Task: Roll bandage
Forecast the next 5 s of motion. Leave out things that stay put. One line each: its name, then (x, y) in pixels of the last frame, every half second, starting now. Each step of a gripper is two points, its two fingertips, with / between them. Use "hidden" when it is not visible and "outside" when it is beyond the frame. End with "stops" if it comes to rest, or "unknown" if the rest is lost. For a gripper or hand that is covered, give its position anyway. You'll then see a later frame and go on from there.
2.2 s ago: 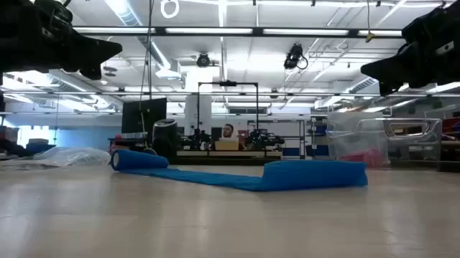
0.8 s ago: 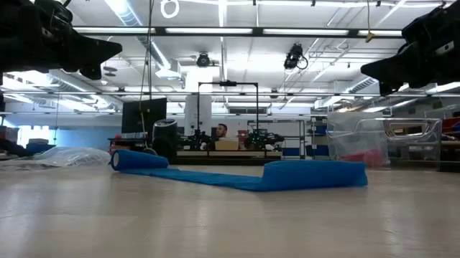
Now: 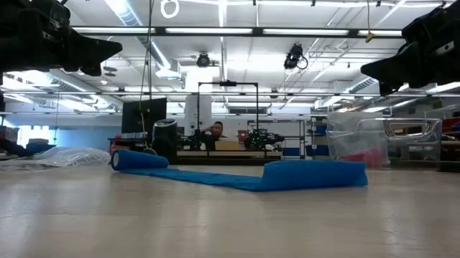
blue bandage roll: (244, 175) (244, 175) (244, 175) (244, 175) (244, 175) (244, 175) (244, 175) (244, 175) (244, 175) (266, 168) (287, 162)
robot's left gripper: (121, 48)/(121, 47) (121, 47)/(120, 47) (121, 44)/(120, 44) (121, 41)/(120, 41) (120, 40)/(120, 40) (119, 30)/(118, 30) (123, 50)/(122, 50) (123, 59)/(123, 58) (123, 66)/(123, 65) stops
robot's right gripper: (362, 71)/(361, 72) (362, 71)/(361, 72) (360, 72)/(359, 73) (360, 34)/(360, 34) (354, 55)/(353, 55) (335, 91)/(332, 95) (305, 148)/(304, 149) (293, 166)/(294, 165) (298, 172)/(299, 172) (280, 144)/(280, 144) (339, 104)/(339, 104)

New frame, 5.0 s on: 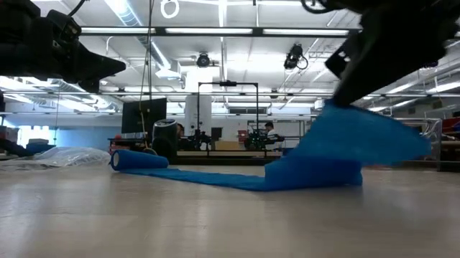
blue bandage roll: (287, 162) (315, 177) (309, 187) (309, 187) (309, 187) (309, 187) (310, 188) (310, 188) (310, 188) (310, 188) (306, 186)
robot's left gripper: (125, 67)/(124, 67) (125, 68)/(124, 67) (124, 74)/(124, 73) (124, 95)/(124, 94) (112, 141)/(111, 141) (106, 160)/(105, 160) (111, 155)/(109, 155) (112, 156)/(111, 156) (118, 159)/(118, 159) (126, 159)/(127, 160) (138, 151)/(139, 151)
robot's right gripper: (339, 104)/(339, 104) outside outside (367, 47)/(334, 74) (330, 60)/(310, 79) (330, 57)/(310, 77) (329, 57)/(310, 77) (329, 57)/(310, 76) (326, 52)/(307, 71) stops

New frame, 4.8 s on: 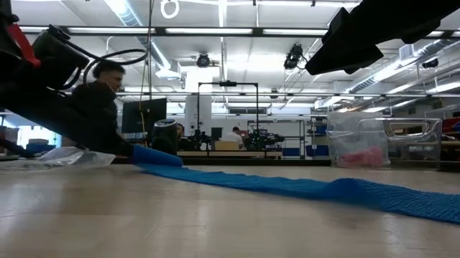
blue bandage roll: (310, 188) (298, 184) (284, 179) (284, 179) (287, 181) (287, 182) (287, 183) (291, 176) (237, 97) (209, 79) (198, 72)
robot's left gripper: (133, 153)/(136, 154) (150, 125)/(150, 125) (162, 85)/(162, 86) (165, 90)/(166, 91) (165, 98)/(166, 99) (165, 102)/(165, 102) (164, 105)/(165, 105) (170, 102)/(170, 102) (166, 118)/(166, 118) (171, 119)/(171, 119) (173, 117)/(173, 117)
robot's right gripper: (325, 52)/(307, 71) (324, 50)/(306, 67) (341, 52)/(320, 64) outside outside outside outside outside outside outside outside

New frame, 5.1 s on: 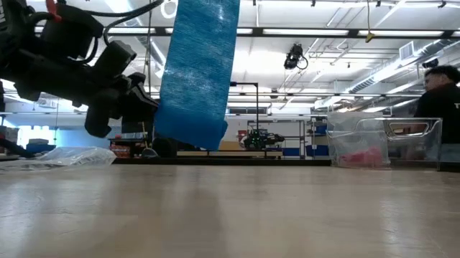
blue bandage roll: (197, 72) (197, 69) (201, 60) (206, 57) (205, 60) (207, 44) (217, 18) (220, 8) (195, 32) (171, 75) (163, 73)
robot's left gripper: (172, 115)/(172, 116) (164, 112)/(163, 113) (165, 101)/(165, 101) (170, 89)/(170, 89) (167, 108)/(167, 108) (166, 56)/(166, 56) outside outside outside outside outside
robot's right gripper: outside outside outside outside outside outside (248, 19)/(249, 19) (245, 46)/(251, 44) (239, 48)/(245, 47) (235, 45)/(237, 50) (232, 69)/(233, 73)

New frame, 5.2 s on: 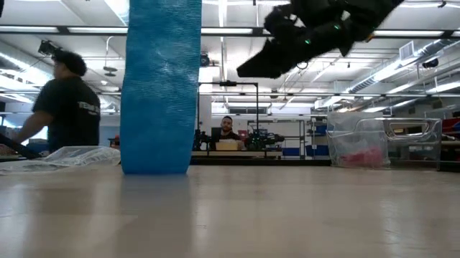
blue bandage roll: (160, 72) (160, 68) (162, 64) (170, 53) (161, 29) (169, 13) (181, 20) (187, 34) (192, 47) (195, 41) (198, 30)
robot's left gripper: outside outside outside outside outside outside (150, 41)/(150, 41) (154, 80)/(154, 80) (168, 89)/(168, 89) (178, 47)/(178, 47) (174, 33)/(174, 33)
robot's right gripper: (238, 72)/(238, 76) (230, 89)/(229, 94) (183, 106)/(185, 116) (163, 141)/(167, 144) (149, 113)/(149, 114) outside outside outside outside outside (201, 9)/(201, 9)

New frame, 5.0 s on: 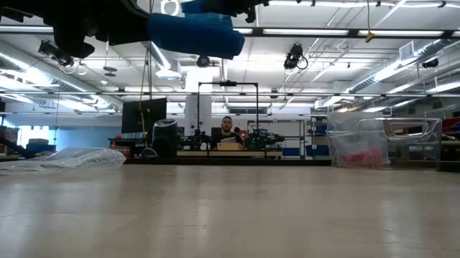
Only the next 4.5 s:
blue bandage roll: (198, 30) (201, 26) (205, 21) (205, 27) (203, 36) (200, 44) (196, 52) (196, 52) (202, 37) (204, 26)
robot's left gripper: (174, 33)/(174, 33) (174, 26)/(174, 26) (177, 11)/(177, 11) outside outside outside outside outside outside outside
robot's right gripper: (201, 9)/(201, 9) (202, 30)/(202, 30) (206, 43)/(208, 44) (200, 37)/(208, 49) (214, 52)/(221, 70) (231, 19)/(233, 35) (271, 57)/(271, 65) (251, 63)/(249, 74) (203, 61)/(206, 74) (208, 79)/(208, 79)

